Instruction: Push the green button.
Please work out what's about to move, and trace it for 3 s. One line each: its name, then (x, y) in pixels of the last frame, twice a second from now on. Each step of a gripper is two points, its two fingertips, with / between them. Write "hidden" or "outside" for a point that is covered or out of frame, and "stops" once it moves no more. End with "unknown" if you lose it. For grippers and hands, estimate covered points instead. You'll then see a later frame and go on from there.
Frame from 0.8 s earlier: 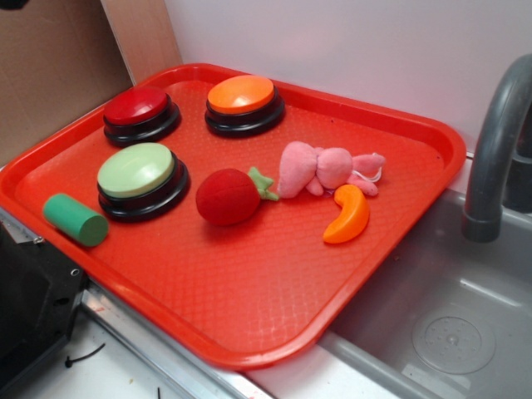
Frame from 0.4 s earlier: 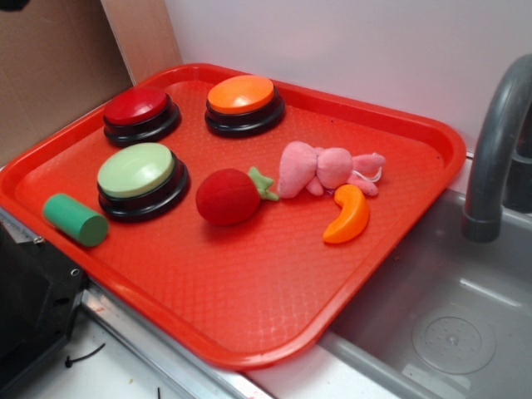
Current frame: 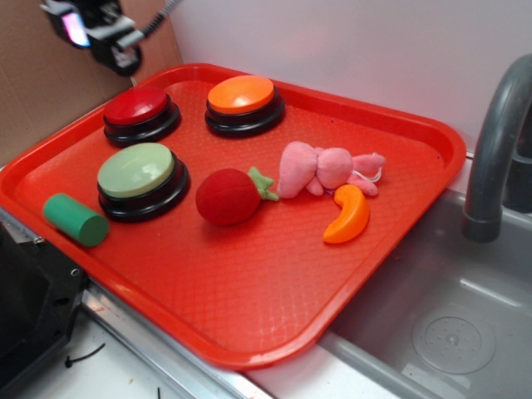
robot's right gripper: (87, 48)/(123, 66) (116, 122)/(144, 152) (118, 142)/(142, 172) (127, 142)/(151, 171) (94, 104)/(119, 129) (83, 88)/(109, 112) (74, 79)/(101, 103)

